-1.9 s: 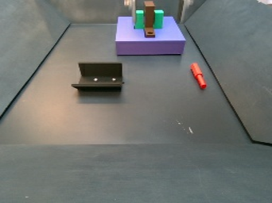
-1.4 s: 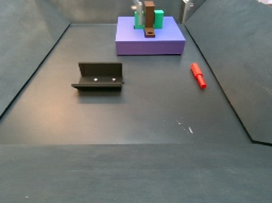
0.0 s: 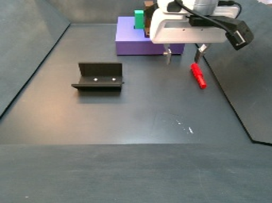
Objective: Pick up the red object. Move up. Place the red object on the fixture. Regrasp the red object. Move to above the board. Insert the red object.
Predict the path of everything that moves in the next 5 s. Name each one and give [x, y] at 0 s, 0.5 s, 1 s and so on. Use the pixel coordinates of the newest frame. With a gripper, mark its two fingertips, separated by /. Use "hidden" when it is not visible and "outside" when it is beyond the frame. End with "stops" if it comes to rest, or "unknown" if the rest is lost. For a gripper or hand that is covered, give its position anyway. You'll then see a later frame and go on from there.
red peg: [198, 75] [198, 75] [198, 75] [198, 75] [198, 75] [198, 75] [197, 75] [196, 74] [195, 72] [196, 70] [191, 62]
gripper: [167, 62]/[194, 62] [176, 63]/[202, 63] [178, 67]/[204, 66] [178, 68]/[203, 68] [178, 69]/[204, 68] [178, 69]/[204, 68] [185, 68]/[196, 68] [184, 67]/[196, 67] [185, 67]/[196, 67] [183, 65]/[195, 65] [186, 58]/[197, 58]

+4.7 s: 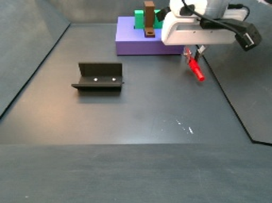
red peg: [196, 69] [188, 58] [181, 47] [173, 36] [159, 29] [145, 22] [133, 22] [123, 27] [114, 31] [105, 40] [97, 52]
gripper: [184, 63]/[195, 62] [188, 53]/[200, 53] [180, 46]/[192, 46] [163, 30]/[177, 30] [150, 15]/[164, 16] [138, 10]/[153, 12] [127, 6]/[142, 8] [115, 12]/[130, 13] [106, 15]/[121, 15] [96, 27]/[111, 27] [88, 40]/[102, 40]

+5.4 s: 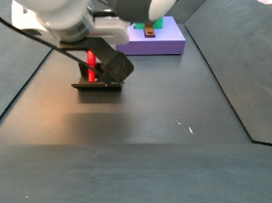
red peg: [91, 61] [96, 65] stops
gripper: [83, 49]/[97, 49] [87, 53]/[101, 53] [89, 54]/[102, 54] [76, 48]/[107, 49] [71, 40]/[104, 44] [61, 36]/[95, 42] [63, 36]/[96, 41] [70, 34]/[103, 39] [75, 32]/[108, 35] [72, 39]/[106, 39] [74, 47]/[107, 48]

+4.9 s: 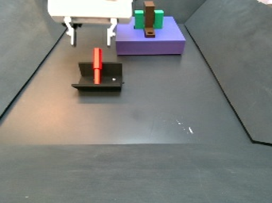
red peg: [97, 66] [97, 66] [97, 66] [97, 66] [97, 66] [96, 66] [96, 66] [95, 65] [94, 65] [84, 22] hidden
gripper: [74, 46]/[107, 46] [73, 55]/[105, 56] [74, 56]/[106, 58] [76, 59]/[107, 61] [79, 63]/[109, 65] [86, 64]/[105, 65] [89, 64]/[102, 64] [88, 64]/[102, 64] [86, 62]/[99, 63] [76, 21]/[92, 22] outside

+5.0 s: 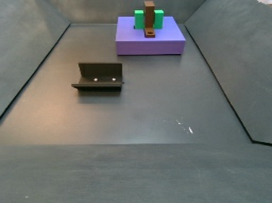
red peg: hidden hidden hidden hidden hidden [148, 6] [149, 9] [150, 14] [151, 16] [153, 19] [151, 23]
gripper: outside outside outside outside outside outside [142, 8]/[154, 9] [143, 11]/[155, 12] [144, 14]/[155, 16] [146, 15]/[158, 16] [143, 22]/[154, 23]

